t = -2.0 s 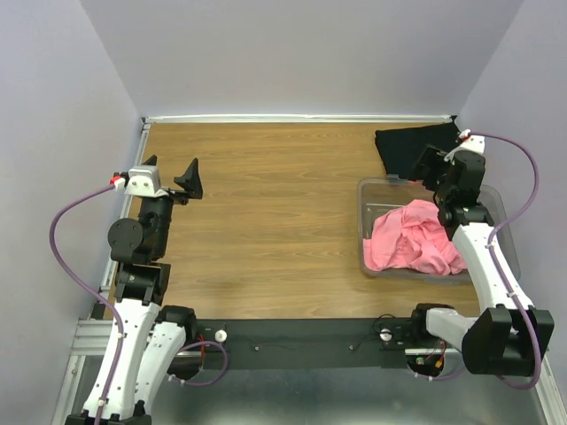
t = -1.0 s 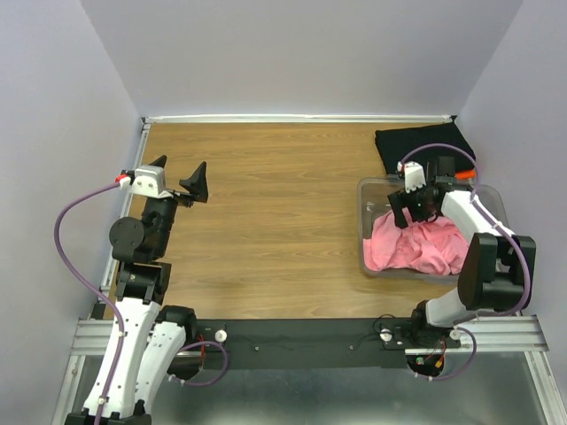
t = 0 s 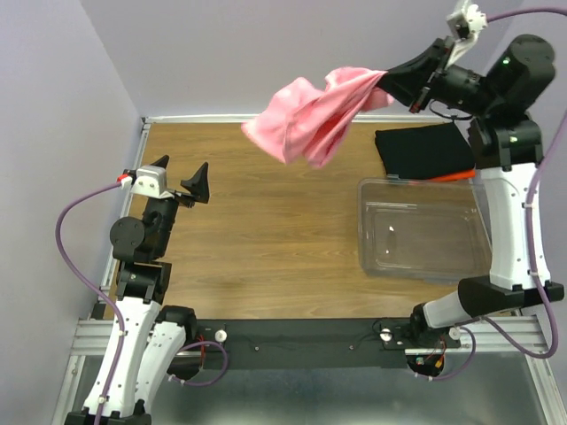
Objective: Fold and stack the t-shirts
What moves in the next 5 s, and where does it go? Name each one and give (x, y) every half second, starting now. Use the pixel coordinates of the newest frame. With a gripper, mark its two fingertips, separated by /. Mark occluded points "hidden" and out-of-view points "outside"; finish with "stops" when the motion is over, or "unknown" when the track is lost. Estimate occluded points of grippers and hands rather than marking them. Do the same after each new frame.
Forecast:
pink t-shirt: (315, 115) (301, 248) stops
clear plastic bin: (436, 230) (436, 230) (436, 230) (437, 230) (436, 230) (419, 234) (392, 203) (309, 152) (200, 152) (175, 154) (170, 154)
robot's left gripper: (169, 155)/(205, 161) (172, 155)/(207, 163) (272, 181)/(289, 193) (355, 210)/(377, 216) (358, 224)/(365, 226) (355, 224)/(355, 224) (325, 198)/(325, 198) (243, 183)/(243, 183) (172, 214)/(172, 213) (155, 219)/(155, 219) (150, 214)/(150, 213)
robot's right gripper: (372, 78)/(372, 78) (318, 185)/(329, 168) (382, 191)/(405, 187) (415, 169)/(441, 171) (416, 169)/(442, 171) (415, 168)/(441, 171) (390, 181)/(411, 171) (386, 187)/(406, 174) stops

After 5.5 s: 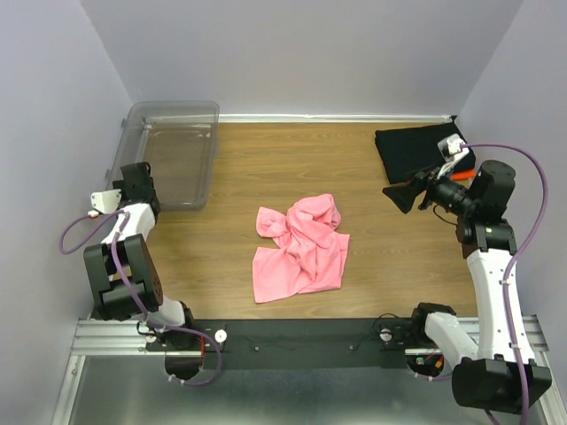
pink t-shirt: (301, 248) (301, 248) (301, 248) (311, 242) (362, 209) (387, 205) (368, 216) (283, 151) (299, 234) stops
robot's left gripper: (146, 206)/(143, 185) (150, 181)/(163, 164) (213, 179)/(235, 186) (224, 184)/(246, 197) (226, 188)/(248, 200) (267, 209)/(284, 221) (296, 197)/(315, 204) (195, 181)/(220, 185) (208, 190)/(234, 193) (248, 216)/(270, 220) (282, 226)/(301, 227)
robot's right gripper: (385, 188)/(404, 175) (359, 220)/(370, 200) (328, 255)/(336, 237) (329, 230)/(330, 229) (401, 172)/(401, 172) (400, 201)/(400, 201) (368, 177)/(368, 177) (375, 128)/(375, 128) (367, 225)/(387, 207) (336, 224)/(347, 214) (326, 234)/(334, 225)

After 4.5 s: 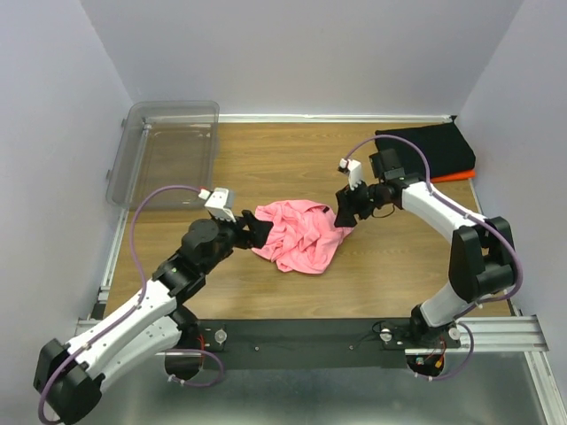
pink t-shirt: (299, 235) (299, 235) (299, 234) (305, 221) (310, 203) (306, 202) (315, 264) (315, 264) (316, 263) (335, 252) (336, 252)
robot's left gripper: (250, 218)/(272, 222) (284, 225)/(303, 227) (305, 222)/(305, 222) (260, 164)/(260, 164) (231, 144)/(231, 144) (226, 172)/(226, 172) (226, 236)/(241, 244) (244, 240)/(260, 240) (246, 236)/(261, 236) (249, 233)/(264, 232) (250, 242)/(264, 241)
robot's right gripper: (335, 224)/(346, 214) (326, 233)/(334, 225) (330, 231)/(330, 231) (370, 184)/(370, 184) (413, 165)/(413, 165) (414, 185)/(414, 185) (382, 235)/(396, 213) (363, 226)/(373, 219) (376, 219)/(376, 219) (409, 259)/(416, 248) (388, 206)/(402, 202)

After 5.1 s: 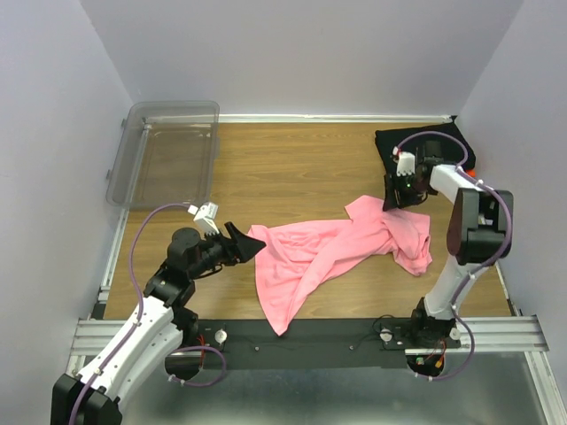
pink t-shirt: (337, 251) (337, 251) (335, 254) (335, 253) (335, 253) (339, 248) (347, 240) (347, 240) (347, 240) (342, 216) (321, 126)
robot's left gripper: (251, 244)/(264, 242) (252, 242)/(266, 241) (252, 242)/(266, 241) (252, 242)/(266, 240) (253, 245)/(266, 243) (284, 259)/(300, 263) (311, 282)/(325, 299) (280, 334)/(290, 350) (283, 325)/(289, 334) (293, 302)/(293, 302) (166, 105)/(166, 105)
robot's right gripper: (384, 208)/(396, 206) (369, 208)/(369, 208) (362, 224)/(373, 211) (351, 230)/(359, 224) (353, 231)/(353, 231) (392, 173)/(392, 173) (400, 161)/(400, 161) (401, 162)/(401, 162) (399, 164)/(399, 164) (403, 145)/(403, 145) (499, 30)/(499, 30)

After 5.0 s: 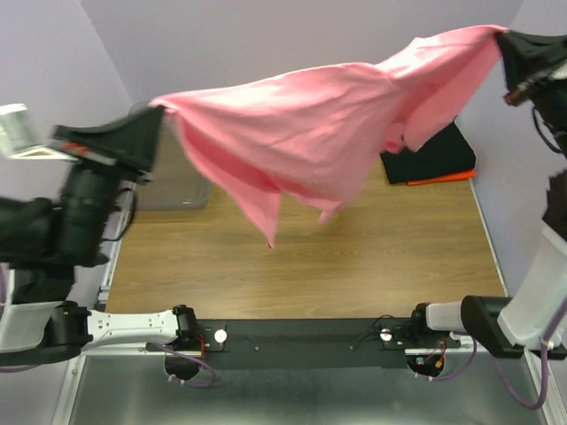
pink t-shirt: (321, 126) (321, 172) (327, 223) (321, 217) (314, 212) (312, 209) (312, 206) (314, 198) (331, 215) (350, 236) (327, 255)
robot's left gripper: (166, 105)/(166, 105) (162, 97)/(162, 97) (207, 143)/(207, 143) (243, 176)/(243, 176) (238, 153)/(238, 153) (236, 142)/(236, 142) (232, 139)/(232, 139) (231, 144)/(231, 144) (144, 117)/(144, 117) (200, 111)/(200, 111) (260, 162)/(260, 162)
robot's right gripper: (499, 30)/(499, 30) outside (414, 107)/(414, 107) (375, 150)/(375, 150) (382, 119)/(382, 119) (381, 124)/(381, 124) (381, 124)/(381, 124) (393, 115)/(393, 115) outside outside (408, 170)/(408, 170)

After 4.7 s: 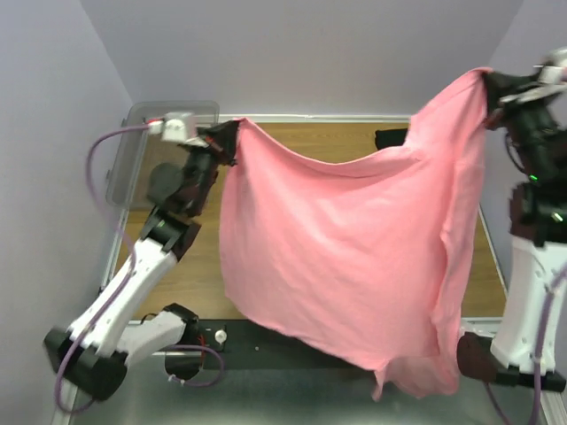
pink t-shirt: (356, 243) (312, 261) (310, 235) (314, 237) (317, 239) (321, 241) (315, 236) (314, 227) stops
robot's left gripper: (234, 119)/(234, 119) (262, 167)/(262, 167) (251, 155)/(251, 155) (197, 90)/(197, 90) (139, 73)/(139, 73) (249, 111)/(249, 111) (265, 139)/(265, 139) (253, 128)/(253, 128) stops
robot's right gripper: (486, 72)/(486, 72) (403, 171)/(403, 171) (406, 140)/(406, 140) (503, 49)/(503, 49) outside (427, 148)/(427, 148) (402, 160)/(402, 160) (405, 147)/(405, 147) (406, 143)/(406, 143) (404, 146)/(404, 146) (400, 156)/(400, 156)

